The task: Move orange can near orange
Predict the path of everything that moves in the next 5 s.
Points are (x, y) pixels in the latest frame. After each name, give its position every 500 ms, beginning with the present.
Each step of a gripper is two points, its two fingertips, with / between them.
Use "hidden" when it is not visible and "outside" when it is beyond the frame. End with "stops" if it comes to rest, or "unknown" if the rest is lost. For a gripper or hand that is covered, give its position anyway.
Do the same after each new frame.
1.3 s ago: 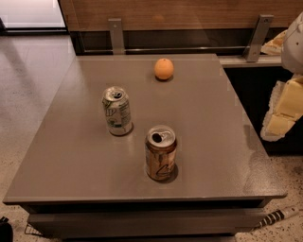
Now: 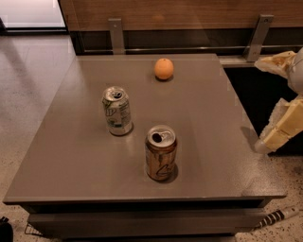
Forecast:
orange soda can: (161, 153) (161, 153) (161, 153) (161, 153) (161, 153) (161, 153) (161, 153) (161, 153) (160, 153) (152, 157) (151, 158)
white robot gripper with yellow fingers: (256, 64)/(258, 148) (239, 74)/(240, 158) (227, 76)/(226, 161) (217, 78)/(215, 164) (205, 87)/(204, 173) (194, 96)/(192, 181) (183, 106)/(182, 186) (171, 117)/(171, 189) (162, 135)/(154, 176) (152, 138)/(145, 174) (151, 138)/(144, 174)

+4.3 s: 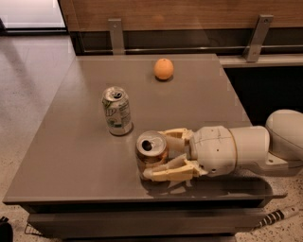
orange soda can: (152, 157) (151, 158) (152, 156) (179, 130) (199, 104) (215, 79) (232, 54) (238, 48) (229, 45) (214, 46) (197, 56)
white robot gripper with yellow fingers: (152, 138)/(145, 174) (151, 138)/(144, 174) (151, 137)/(144, 173) (182, 113)/(171, 142) (203, 90)/(191, 113) (219, 67)/(208, 85) (235, 45)/(224, 57) (241, 41)/(229, 51) (232, 38)/(219, 48) (217, 39)/(204, 50) (201, 49)/(188, 59)

